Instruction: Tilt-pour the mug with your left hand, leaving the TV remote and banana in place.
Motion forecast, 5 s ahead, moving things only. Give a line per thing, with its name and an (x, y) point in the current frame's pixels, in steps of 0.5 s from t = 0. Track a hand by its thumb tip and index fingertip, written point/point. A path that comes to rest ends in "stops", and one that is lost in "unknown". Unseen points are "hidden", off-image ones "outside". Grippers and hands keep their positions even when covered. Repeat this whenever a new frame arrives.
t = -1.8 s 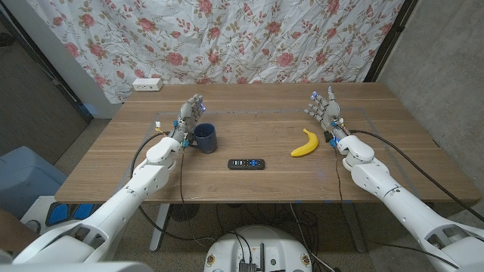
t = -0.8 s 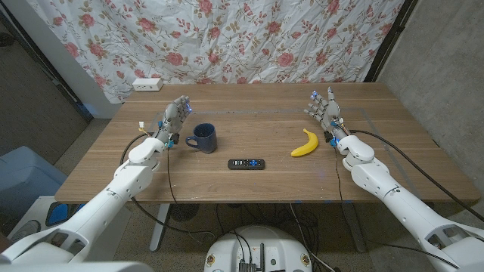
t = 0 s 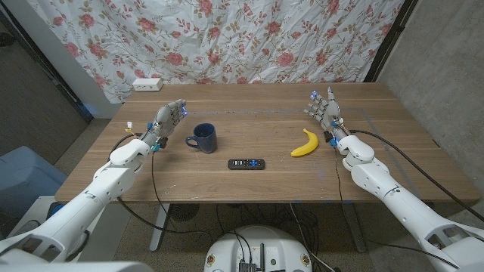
left robot hand: (185, 100)/(185, 111) (185, 104)/(185, 113) (184, 105)/(183, 114) (184, 106)/(182, 115) (183, 109)/(182, 116) (183, 121)/(184, 118) (182, 132)/(186, 120) (184, 139)/(188, 122) (189, 142)/(191, 123) (193, 142)/(194, 123) (197, 142)/(198, 122)

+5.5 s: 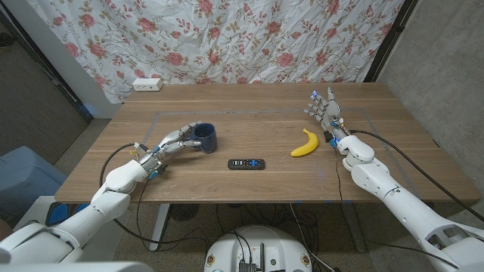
dark blue mug: (204, 138) (205, 138) (206, 138) (207, 138) (206, 138) (205, 136) (205, 132) (204, 129) (205, 127) stops
left robot hand: (201, 143)/(202, 122) (204, 143)/(205, 122) (208, 143)/(204, 124) (210, 144)/(203, 125) (211, 143)/(203, 125) (210, 141)/(201, 123) (210, 137)/(200, 120) (209, 134)/(199, 116) (210, 132)/(199, 114) (211, 130)/(199, 112) (213, 130)/(202, 110)

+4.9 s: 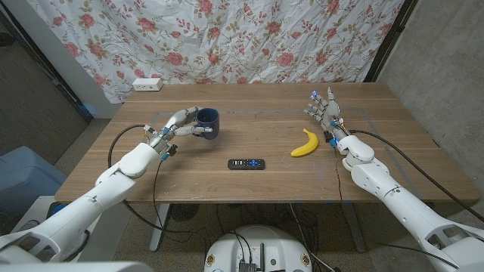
left robot hand: (213, 130)/(201, 110) (213, 130)/(204, 108) (213, 129)/(206, 106) (211, 127)/(204, 104) (208, 126)/(201, 102) (207, 127)/(205, 101) (208, 129)/(210, 102) (208, 131)/(214, 104) (207, 132)/(217, 107) stops

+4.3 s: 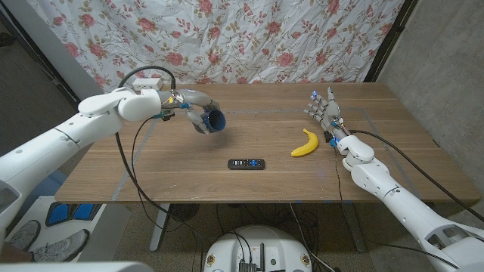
dark blue mug: (209, 121) (207, 122) (205, 123) stops
left robot hand: (206, 132)/(219, 108) (205, 133)/(218, 109) (203, 134)/(218, 111) (201, 134)/(217, 112) (198, 134)/(216, 113) (196, 134)/(215, 115) (195, 135)/(215, 116) (195, 135)/(214, 117) (194, 136)/(214, 118) (198, 136)/(214, 115) (201, 135)/(215, 111)

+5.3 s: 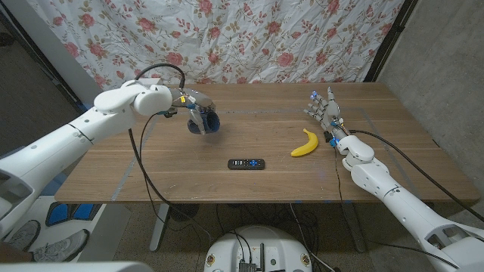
dark blue mug: (203, 122) (205, 123) (206, 123) (206, 123) (206, 124) (205, 126) (204, 128) (204, 131) (206, 132) stops
left robot hand: (203, 134)/(214, 109) (206, 134)/(212, 108) (208, 134)/(211, 107) (211, 133)/(208, 107) (212, 133)/(205, 108) (212, 133)/(201, 111) (213, 133)/(197, 115) (213, 134)/(197, 118) (214, 135)/(198, 120) (216, 136)/(200, 120) (216, 138)/(202, 120)

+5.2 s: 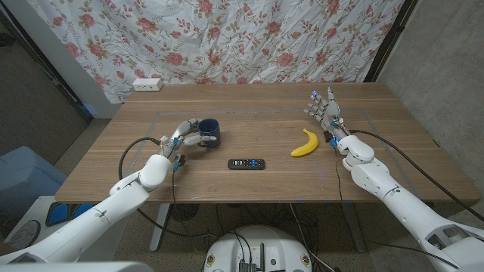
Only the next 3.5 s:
left robot hand: (216, 138)/(203, 120) (214, 137)/(201, 121) (212, 134)/(198, 119) (211, 132)/(197, 118) (210, 131)/(197, 115) (210, 130)/(198, 114) (207, 127)/(195, 113) (202, 121)/(191, 111)

